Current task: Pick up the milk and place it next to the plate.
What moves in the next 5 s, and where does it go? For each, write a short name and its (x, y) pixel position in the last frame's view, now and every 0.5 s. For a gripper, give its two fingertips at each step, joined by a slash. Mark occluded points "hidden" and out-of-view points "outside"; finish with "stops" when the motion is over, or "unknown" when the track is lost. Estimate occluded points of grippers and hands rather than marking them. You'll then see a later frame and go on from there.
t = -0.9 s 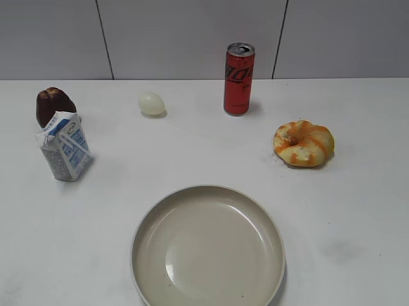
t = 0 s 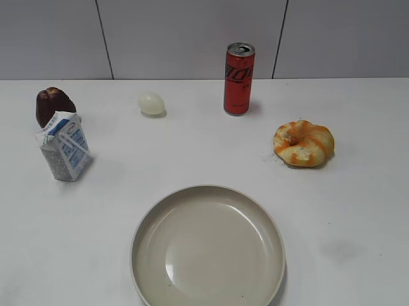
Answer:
blue and white milk carton: (65, 147) (65, 147) (65, 147) (65, 147) (65, 147) (65, 147) (60, 144) (54, 160) (68, 233) (83, 245) (86, 243)
robot's left gripper: outside outside outside (7, 100)/(42, 107) (36, 119)/(66, 128) (51, 138)/(79, 146) (61, 142)/(76, 145) (49, 147)/(68, 147) (59, 222)/(80, 223) (75, 237)/(96, 238) (75, 237)/(100, 238)

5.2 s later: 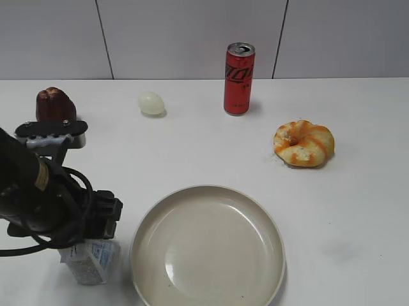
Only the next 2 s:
robot's left gripper: (67, 232)/(110, 234) (4, 158)/(54, 164) outside outside outside

